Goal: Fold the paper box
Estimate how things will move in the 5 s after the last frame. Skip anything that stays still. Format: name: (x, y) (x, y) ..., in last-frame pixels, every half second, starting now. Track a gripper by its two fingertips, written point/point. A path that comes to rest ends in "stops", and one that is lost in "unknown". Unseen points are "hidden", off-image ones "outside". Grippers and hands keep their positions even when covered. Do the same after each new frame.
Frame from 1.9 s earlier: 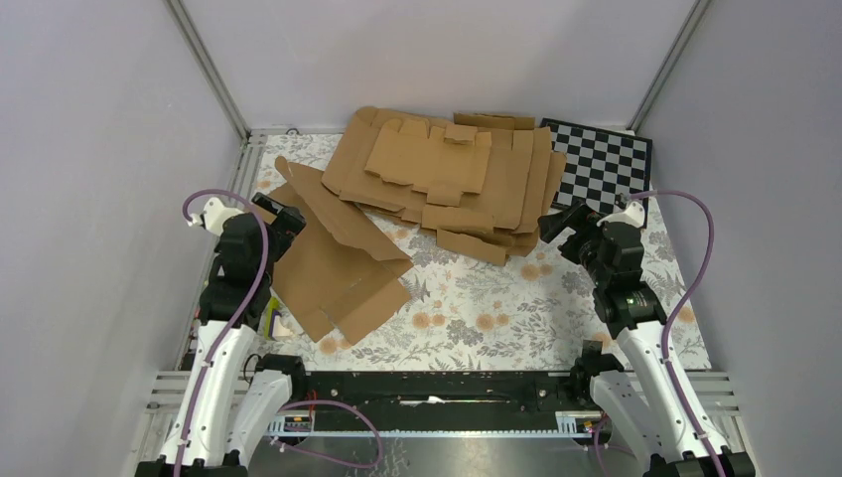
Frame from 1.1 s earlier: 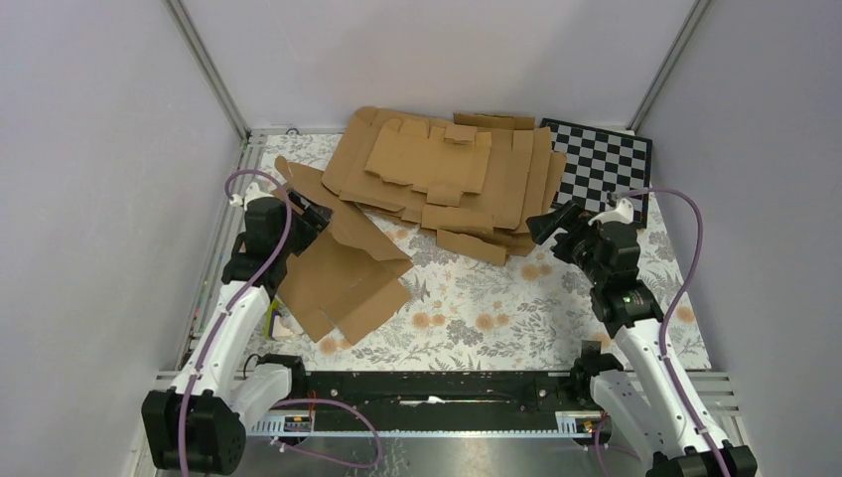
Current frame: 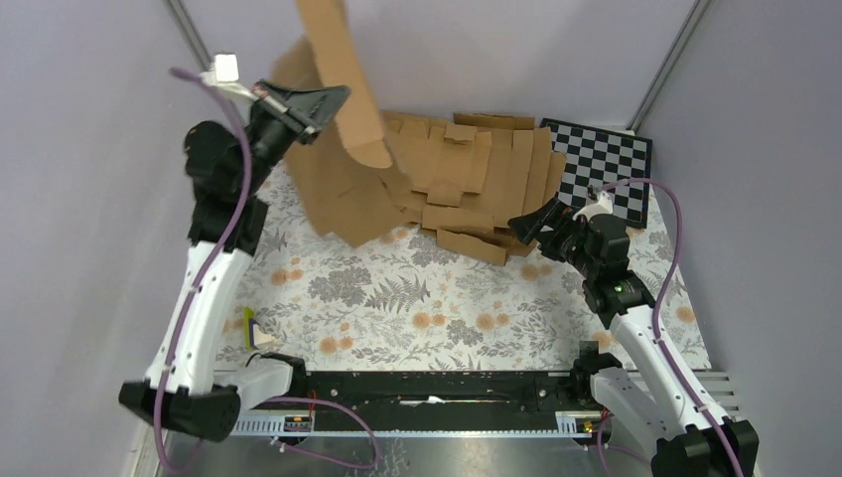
brown cardboard box blank: (341, 132) (479, 77) (428, 198) (428, 216) (422, 222) (422, 226) (427, 228) (432, 230) (434, 232) (430, 234) (427, 237)
robot's left gripper: (346, 86)/(346, 86) (448, 73)/(448, 73) (344, 209)/(344, 209) (327, 218)/(327, 218) (328, 225)/(328, 225) (332, 230)/(333, 229) (330, 246)/(346, 240) (325, 244)/(340, 236) (334, 224)/(346, 218) (327, 243)/(341, 233) (327, 245)/(334, 240)
robot's right gripper: (510, 221)/(535, 232) (514, 218)/(539, 230) (515, 219)/(542, 231) (516, 204)/(546, 217) (503, 217)/(534, 225) (501, 220)/(501, 220) (507, 221)/(507, 221) stops

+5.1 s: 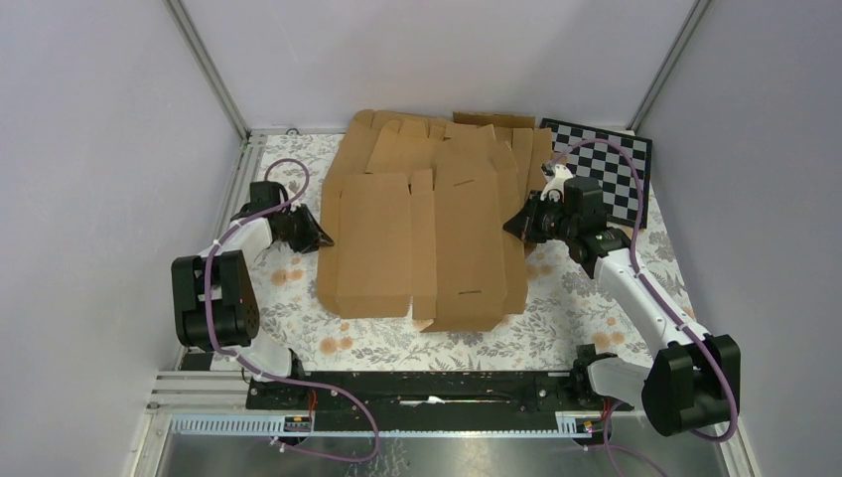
brown cardboard box blank: (426, 237) (415, 225) (392, 219) (398, 221) (418, 218) (434, 221) (452, 223) (464, 226) (464, 229) (465, 231) (456, 227)
robot's left gripper: (330, 243)/(332, 242) (318, 213)/(318, 213) (312, 200)/(312, 200) (328, 211)/(328, 211) (343, 226)/(343, 226) (371, 245)/(371, 245) (388, 253)/(388, 253) (421, 274)/(421, 274) (411, 276)/(411, 276) (408, 277)/(408, 277) (405, 274)/(405, 275)
robot's right gripper: (505, 226)/(505, 226) (502, 220)/(502, 220) (460, 212)/(460, 212) (471, 225)/(471, 225) (500, 228)/(500, 228) (504, 237)/(504, 237) (513, 232)/(513, 232) (516, 241)/(517, 241) (506, 254)/(523, 254) (514, 223)/(544, 228) (518, 222)/(518, 222)

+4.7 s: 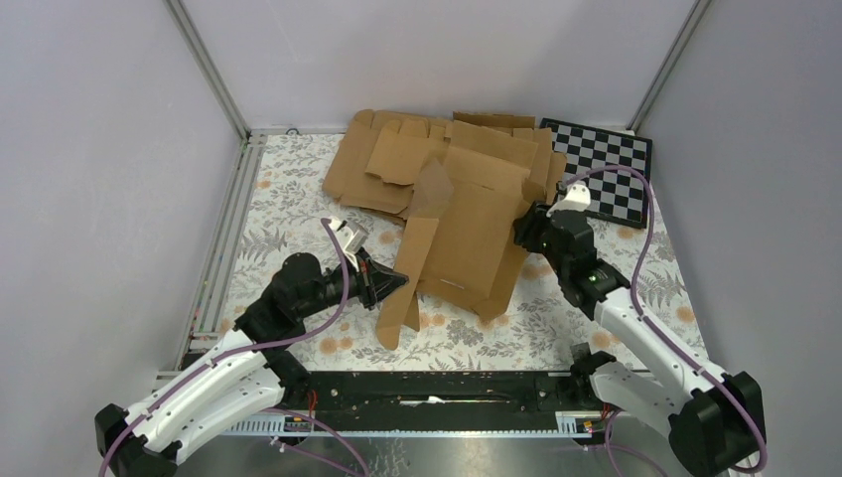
brown cardboard box blank: (466, 232) (450, 224) (436, 217) (430, 214) (413, 205) (390, 209) (389, 214) (396, 217) (403, 215) stops
robot's left gripper: (408, 277)/(408, 277) (382, 263)/(401, 277) (357, 219)/(383, 226) (361, 209)/(361, 209) (344, 211)/(344, 211) (336, 228)/(336, 228) (338, 230)/(338, 230) (339, 233)/(339, 233) stops
robot's right gripper: (515, 221)/(531, 223) (520, 216)/(520, 216) (515, 213)/(515, 213) (514, 214)/(514, 214) (487, 188)/(487, 188) (465, 190)/(465, 190) (455, 206)/(455, 206) (430, 229)/(462, 223) (445, 263)/(478, 258) (447, 268)/(479, 262) (465, 260)/(498, 253)

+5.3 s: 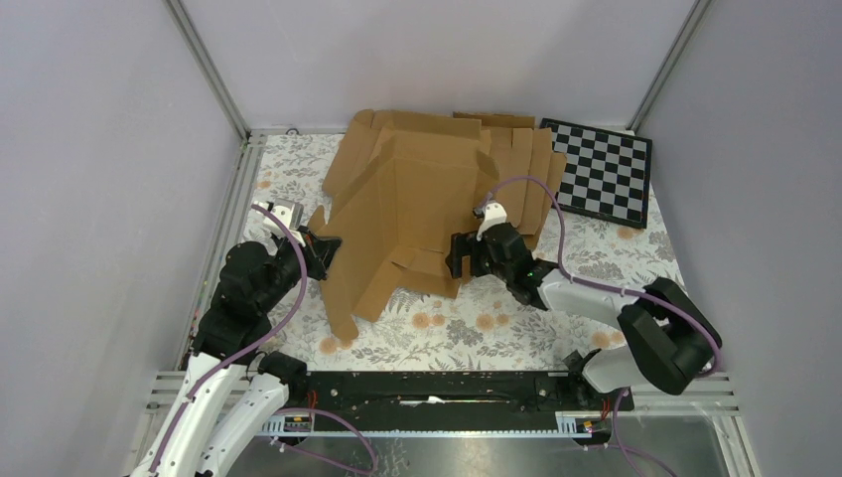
brown cardboard box blank: (405, 216) (396, 217) (397, 219) (399, 220) (396, 217) (396, 217) (394, 215) (393, 210) (392, 203) stops
robot's right gripper: (448, 259)/(479, 251) (427, 276)/(457, 261) (429, 284)/(457, 270) (437, 291)/(464, 273) (436, 288)/(461, 262) (434, 297)/(457, 270) (431, 301)/(454, 274) (431, 294)/(456, 269) (429, 283)/(453, 258) (428, 272)/(450, 251) (429, 252)/(446, 239)

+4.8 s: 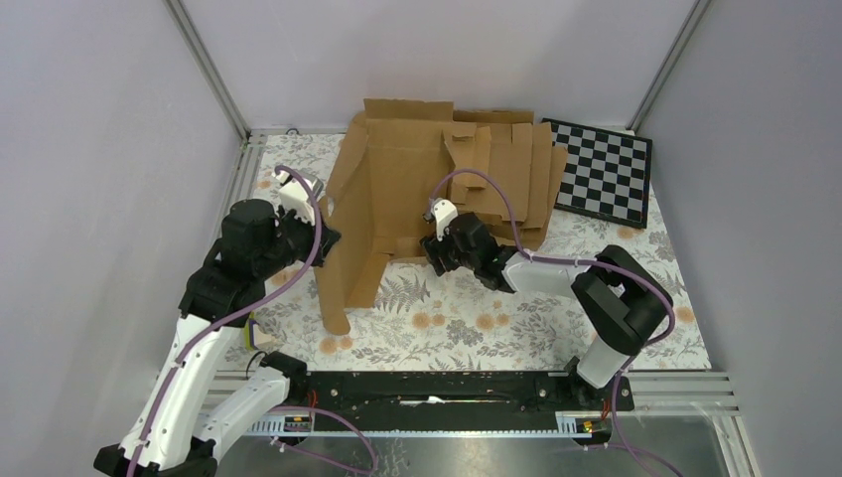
brown cardboard box blank: (388, 198) (388, 198) (388, 198) (389, 201) (390, 205) (392, 209) (394, 212) stops
robot's right gripper: (429, 256)/(447, 242) (428, 249)/(445, 238) (428, 246)/(443, 238) (426, 244)/(447, 234) (433, 236)/(454, 228) (427, 243)/(457, 232) (430, 249)/(462, 235) (452, 253)/(456, 250) (438, 254)/(464, 242) (454, 268)/(454, 268) (415, 248)/(415, 248)

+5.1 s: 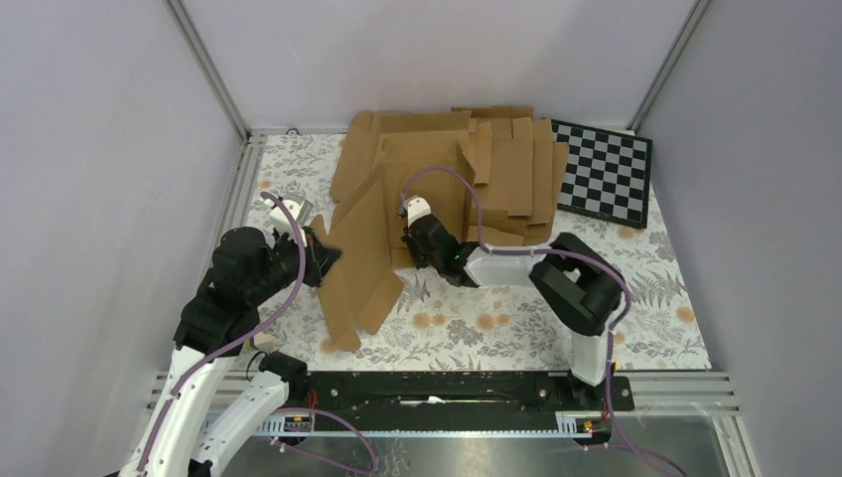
brown cardboard box blank: (397, 217) (400, 217) (401, 225) (401, 240) (406, 250) (404, 253) (409, 243) (420, 267) (415, 287) (413, 294) (413, 294)
robot's left gripper: (341, 249)/(341, 249) (346, 245)/(346, 245) (347, 243)/(347, 243) (347, 245)/(347, 245) (349, 250)/(349, 250) (346, 247)/(346, 247) (324, 207)/(360, 212) (279, 221)/(322, 211) (268, 225)/(311, 211) (321, 256)/(350, 256) (322, 269)/(352, 265)
robot's right gripper: (415, 247)/(415, 247) (423, 244)/(423, 244) (419, 194)/(451, 171) (423, 149)/(454, 119) (416, 152)/(440, 120) (442, 163)/(444, 160) (482, 203)/(482, 203) (500, 263)/(500, 263) (491, 267)/(494, 267) (471, 274)/(502, 277) (471, 284)/(498, 278)

